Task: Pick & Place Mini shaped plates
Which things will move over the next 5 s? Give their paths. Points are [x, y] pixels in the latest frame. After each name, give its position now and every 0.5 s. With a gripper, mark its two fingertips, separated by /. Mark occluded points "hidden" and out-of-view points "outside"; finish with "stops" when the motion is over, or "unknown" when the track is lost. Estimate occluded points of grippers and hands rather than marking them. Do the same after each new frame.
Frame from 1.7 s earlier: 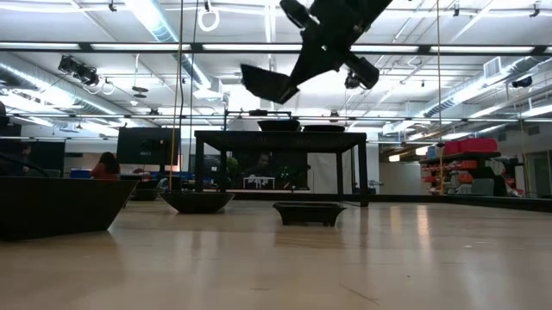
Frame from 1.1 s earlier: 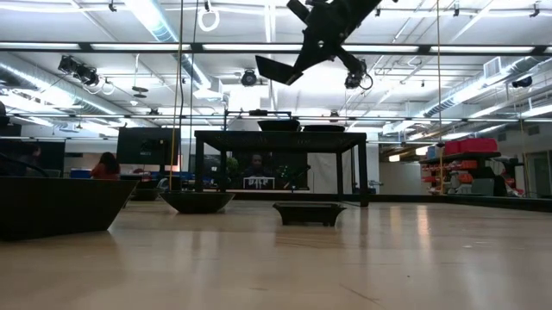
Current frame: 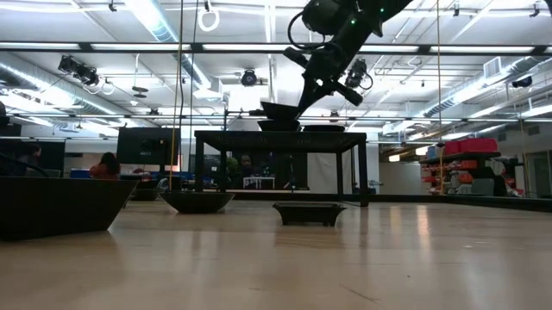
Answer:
small black square bowl: [281, 111] [281, 115] [280, 123] stops
robot's right gripper: [299, 112]/[299, 112] [300, 112]/[299, 111] [302, 114]/[296, 109] [298, 105]/[290, 98] [281, 74]/[276, 68] [274, 54]/[271, 52] [301, 92]/[298, 94] [315, 129]/[310, 133] [307, 142]/[301, 145] [305, 162]/[297, 164] [311, 207]/[303, 205]

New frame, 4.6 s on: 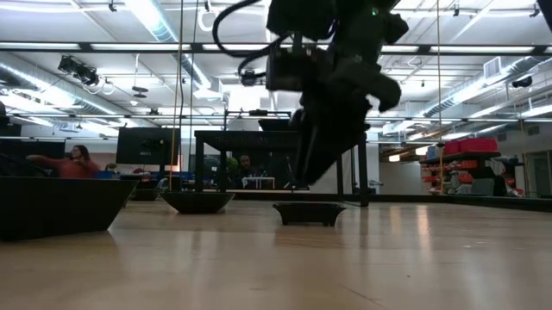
black footed mini plate: [309, 214] [309, 213] [309, 211] [317, 201] [322, 208] [323, 213] [323, 213] [323, 213] [325, 212] [312, 211] [312, 211]
robot's right gripper: [307, 184]/[298, 184] [311, 207]/[304, 205] [312, 210]/[308, 210] [319, 217]/[318, 217] [313, 191]/[312, 192] [314, 196]/[309, 197] [322, 212]/[317, 212] [328, 217]/[323, 217] [321, 211]/[320, 211] [300, 192]/[299, 192] [302, 190]/[298, 193]

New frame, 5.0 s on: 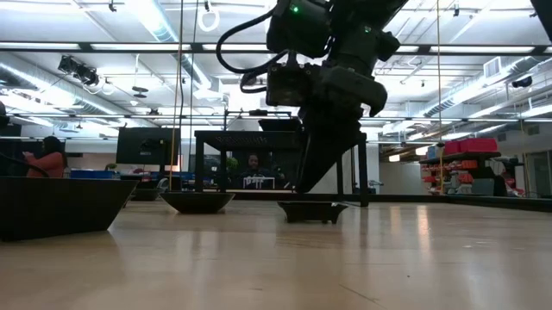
black footed mini plate: [312, 211] [312, 211] [313, 211] [315, 208] [306, 191] [289, 151] [281, 82] [279, 56] [271, 38] [264, 23] hidden
robot's right gripper: [303, 190]/[299, 193] [301, 206]/[296, 207] [302, 210]/[300, 210] [306, 212]/[306, 212] [302, 190]/[302, 190] [291, 151]/[291, 151] [287, 77]/[287, 77] [290, 59]/[290, 59] [279, 39]/[279, 39] [274, 29]/[275, 29] [267, 6]/[267, 6]

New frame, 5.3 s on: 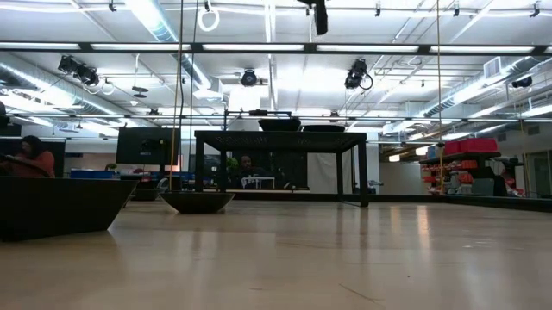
black footed mini plate: hidden hidden [289, 0] [282, 0] [273, 0] [267, 0] hidden hidden hidden hidden hidden

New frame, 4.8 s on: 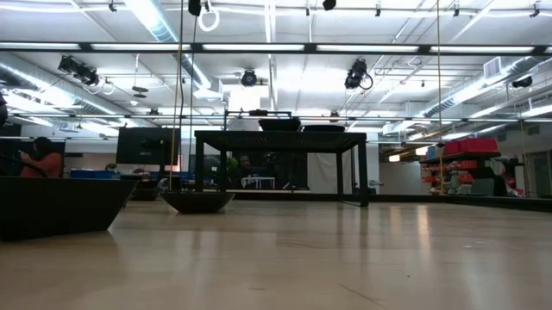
black footed mini plate: hidden [252, 0] [242, 42] [236, 77] [234, 101] [232, 125] [232, 130] [235, 128] [231, 133] stops
robot's left gripper: outside outside [233, 37]/[235, 35] [233, 88]/[235, 86] [226, 120]/[228, 118] [227, 134]/[229, 131] [228, 133]/[230, 131] [230, 131]/[232, 129] [227, 134]/[235, 127] [226, 135]/[237, 124] [221, 119]/[233, 108]

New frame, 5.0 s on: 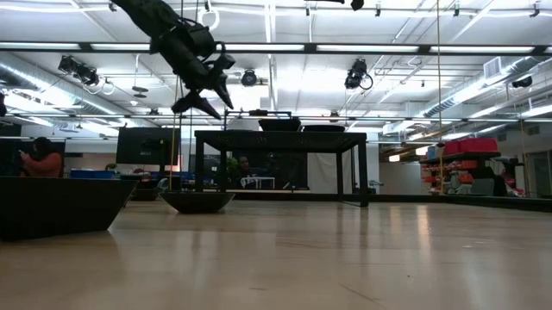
robot's left gripper: [221, 119]/[233, 108] [201, 93]/[212, 85] [168, 97]/[182, 92] [142, 136]/[161, 133] [122, 162]/[143, 160] [122, 163]/[143, 160] [118, 163]/[139, 160] [116, 163]/[136, 160] [119, 175]/[138, 173] [116, 190]/[136, 188] [115, 191]/[134, 190]
robot's right gripper: outside outside outside/[302, 3] outside/[303, 6] outside/[300, 6] outside/[300, 7] outside/[300, 7] outside/[300, 6] outside/[301, 10] stops

